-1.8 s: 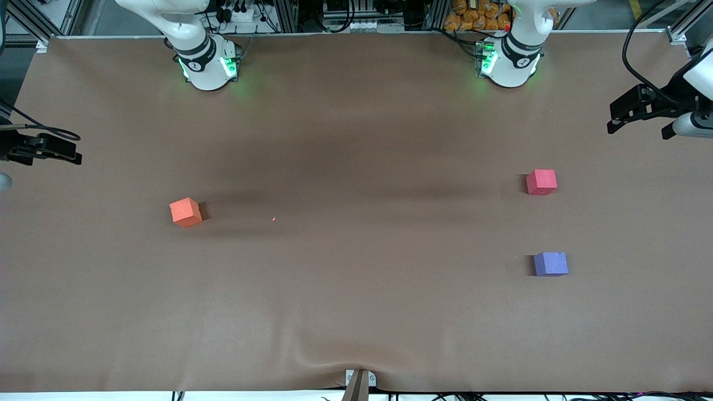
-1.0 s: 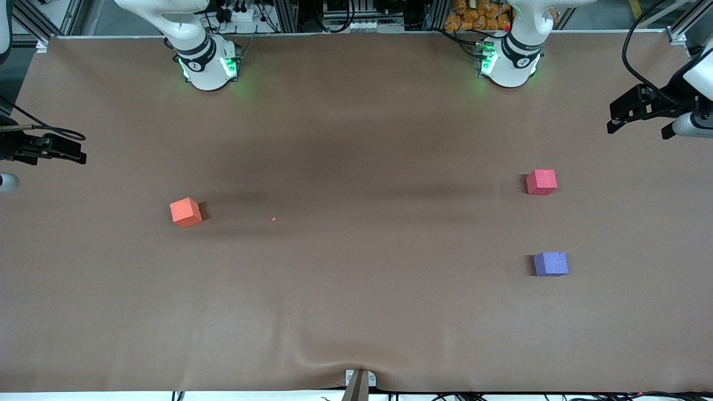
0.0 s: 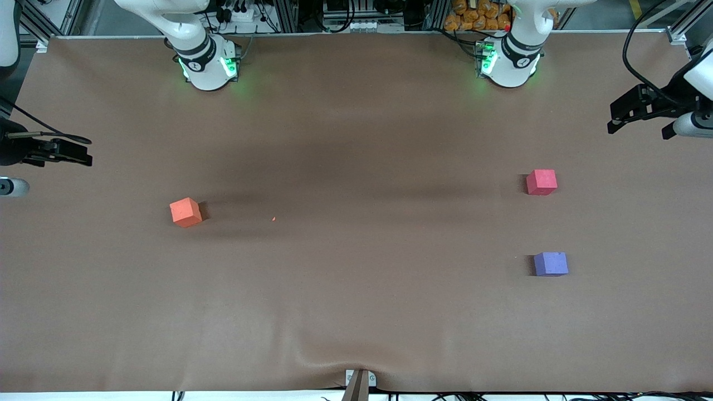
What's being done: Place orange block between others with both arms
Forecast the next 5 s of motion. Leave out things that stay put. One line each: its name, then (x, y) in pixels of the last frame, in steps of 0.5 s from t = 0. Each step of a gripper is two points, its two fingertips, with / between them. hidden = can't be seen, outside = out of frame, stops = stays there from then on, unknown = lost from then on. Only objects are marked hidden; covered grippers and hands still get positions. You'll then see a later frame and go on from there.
orange block: (186, 212) (186, 212) (186, 212) (186, 212) (186, 212) (186, 212) (187, 215) (192, 218) (251, 213) (316, 201) (342, 200)
robot's right gripper: (45, 162)/(89, 161) (67, 173)/(107, 172) (106, 195)/(141, 194) (139, 202)/(170, 200) (162, 210)/(192, 207) (169, 214)/(198, 210) (174, 215)/(195, 210) (178, 219)/(194, 215) (242, 214)/(258, 211) (310, 198)/(327, 199) (327, 192)/(347, 193)

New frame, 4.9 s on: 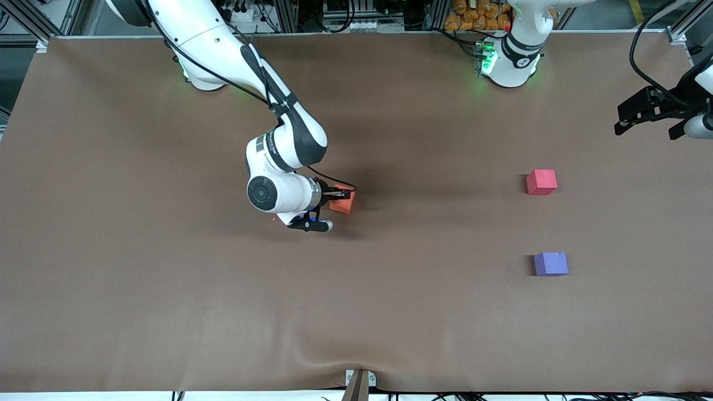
robot's left gripper: (618, 132)/(668, 135) (618, 132)/(668, 135) (618, 132)/(668, 135) (617, 132)/(667, 135) (617, 131)/(667, 135) (617, 131)/(667, 135) (591, 131)/(640, 135) (470, 160)/(511, 163) (394, 182)/(430, 183) (351, 182)/(382, 189) (332, 187)/(360, 196)
robot's right gripper: (328, 192)/(347, 193) (320, 195)/(347, 197) (291, 206)/(319, 209) (201, 198)/(235, 200) (111, 191)/(151, 188) (45, 174)/(89, 170) (31, 167)/(75, 165) (24, 166)/(68, 165) (33, 168)/(77, 166) stops

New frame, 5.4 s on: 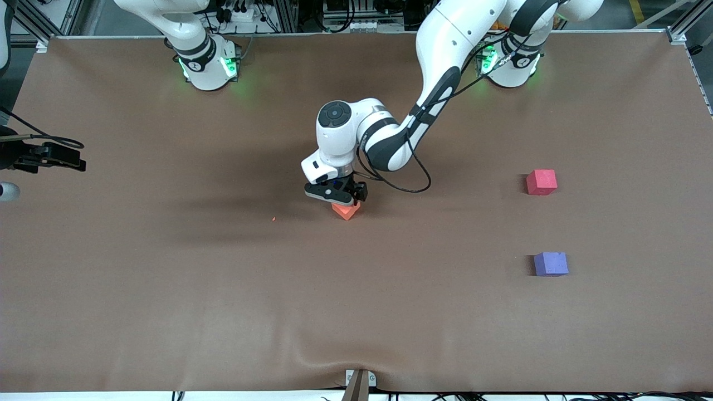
orange block: (345, 204) (345, 203) (345, 203) (353, 206) (390, 209) (454, 211) (518, 214) (555, 216) (552, 219) (549, 223) (547, 224)
robot's left gripper: (326, 193)/(354, 201) (329, 196)/(356, 203) (329, 196)/(356, 203) (335, 202)/(353, 204) (378, 219)/(396, 215) (479, 248)/(495, 238) (535, 228)/(553, 221) (551, 220)/(569, 214) (546, 224)/(563, 219) (543, 228)/(559, 223) (542, 229)/(558, 225)

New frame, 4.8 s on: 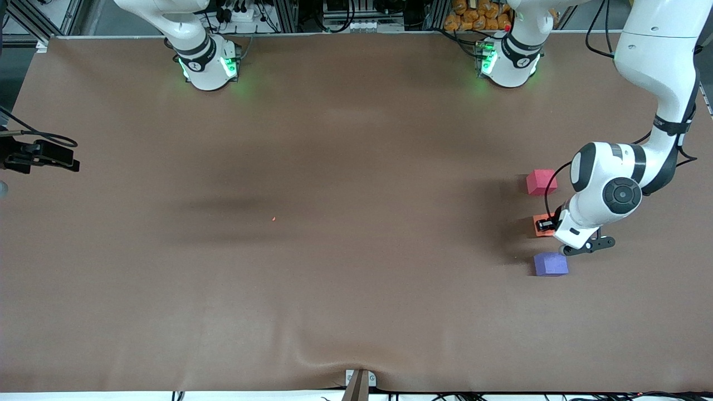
robot's left gripper: (542, 229)/(558, 225) (541, 229)/(558, 225) (534, 230)/(563, 223) (552, 227)/(586, 220) (574, 202)/(615, 194) (587, 166)/(634, 164) (587, 140)/(637, 138) (604, 128)/(654, 126) (606, 114)/(657, 117) stops
robot's right gripper: (31, 169)/(76, 167) (30, 169)/(76, 167) (30, 169)/(75, 167) (30, 169)/(75, 167) (30, 169)/(75, 167) (28, 169)/(74, 167) (26, 169)/(72, 167) (21, 163)/(64, 163) (23, 156)/(67, 154) stops

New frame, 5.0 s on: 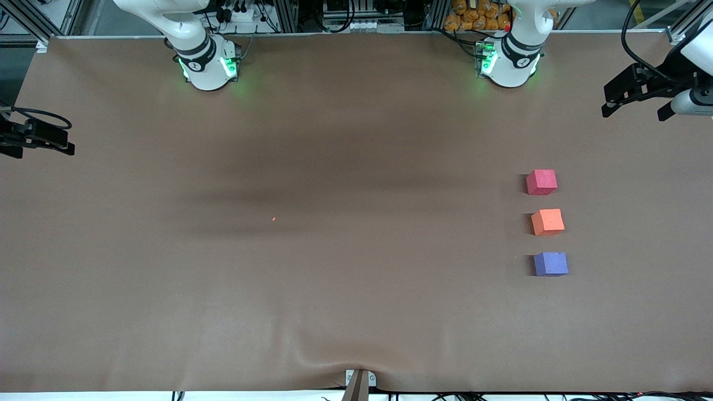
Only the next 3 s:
robot's right gripper: (24, 154)/(72, 150) (23, 153)/(71, 150) (26, 154)/(74, 150) (44, 173)/(91, 169) (60, 170)/(106, 167) stops

